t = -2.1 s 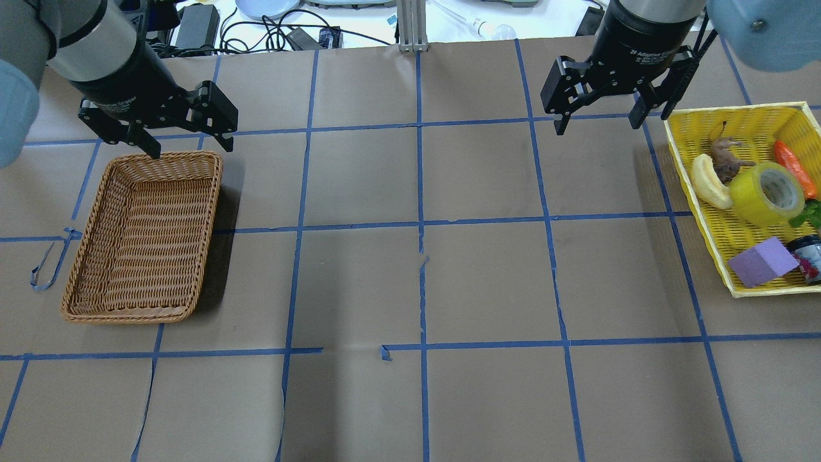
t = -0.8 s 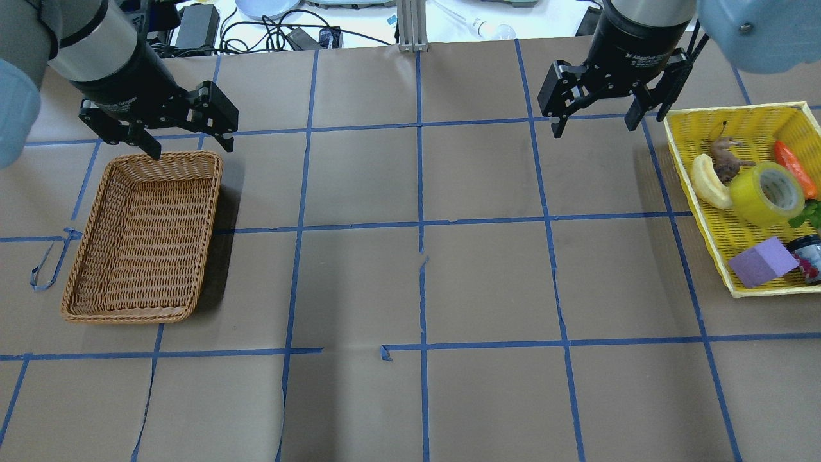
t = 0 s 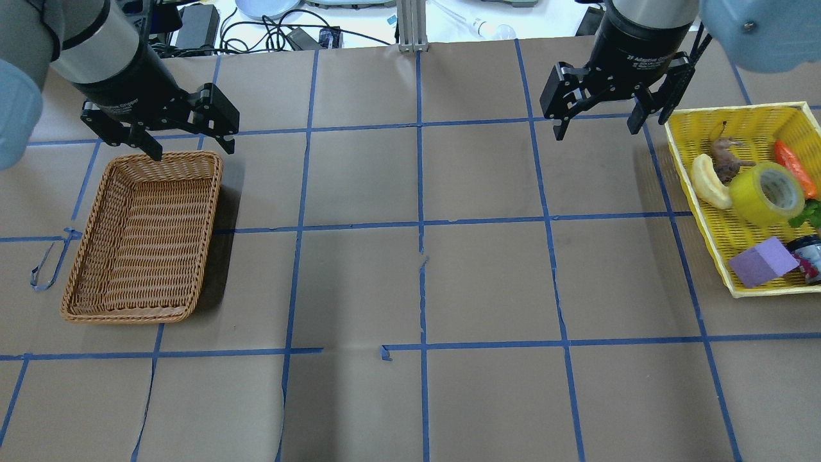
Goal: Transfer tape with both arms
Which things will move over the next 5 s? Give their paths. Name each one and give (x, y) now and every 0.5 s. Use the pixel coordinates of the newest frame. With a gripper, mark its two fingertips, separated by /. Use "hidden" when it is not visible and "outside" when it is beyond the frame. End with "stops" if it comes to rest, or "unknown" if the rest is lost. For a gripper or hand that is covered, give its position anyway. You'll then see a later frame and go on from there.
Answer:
yellow tape roll: (767, 194) (767, 194) (767, 194) (767, 194) (767, 194) (767, 194) (773, 195) (778, 188) (713, 167) (592, 157) (490, 156)
robot's right gripper: (560, 135)/(628, 130) (579, 127)/(647, 124) (673, 117)/(738, 124) (728, 143)/(784, 144) (749, 175)/(800, 179) (733, 186)/(775, 194) (732, 190)/(753, 195) (749, 182)/(760, 184) (692, 154)/(704, 155) (531, 158)/(543, 159) (443, 153)/(453, 153)

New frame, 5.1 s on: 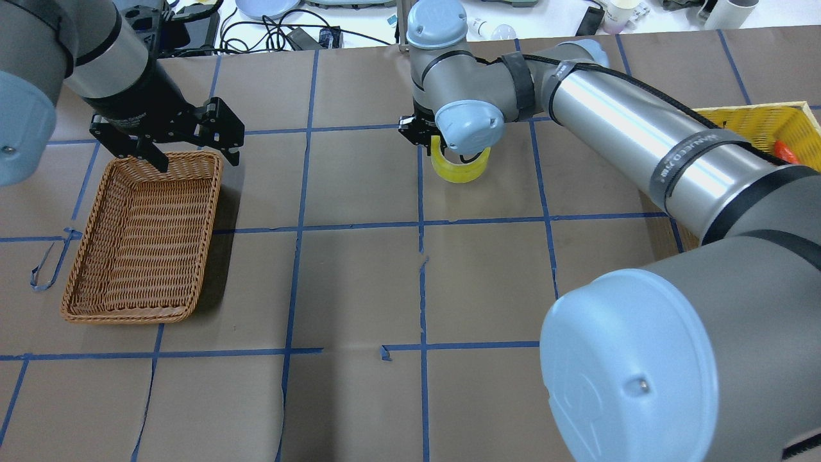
yellow tape roll: (459, 155) (424, 161) (418, 163) (418, 163) (418, 163) (420, 166) (422, 169) (424, 171) (426, 172) (412, 163) (358, 168)
robot's left gripper: (168, 165)/(234, 159) (167, 165)/(233, 158) (167, 165)/(233, 159) (175, 169)/(238, 162) (243, 167)/(291, 155) (328, 155)/(368, 138) (366, 162)/(402, 142) (384, 174)/(416, 158) (385, 176)/(418, 160) (390, 170)/(403, 165) (328, 146)/(339, 146)
robot's right gripper: (431, 151)/(441, 152) (395, 157)/(404, 158) (388, 158)/(405, 160) (385, 135)/(430, 139) (467, 130)/(519, 132) (516, 149)/(578, 148) (525, 180)/(587, 177) (544, 182)/(607, 176) (553, 181)/(616, 173) stops

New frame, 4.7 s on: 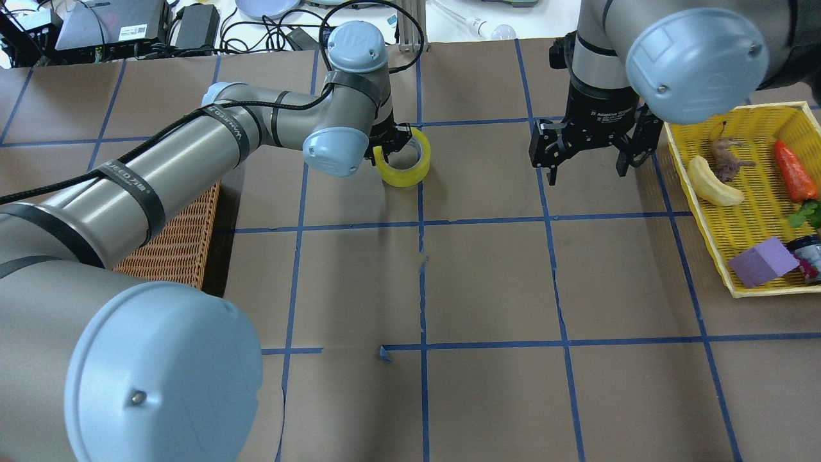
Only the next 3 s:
yellow tape roll: (403, 157) (320, 177) (238, 198) (155, 218) stops
robot's left gripper: (372, 160)/(382, 158) (270, 140)/(281, 140) (145, 169)/(155, 171) (115, 207)/(125, 208) (104, 192)/(143, 199) (114, 118)/(169, 124) (174, 97)/(240, 97)
robot's right gripper: (553, 180)/(617, 173) (548, 177)/(612, 169) (537, 162)/(601, 154) (559, 143)/(627, 136) (564, 144)/(631, 137) stops

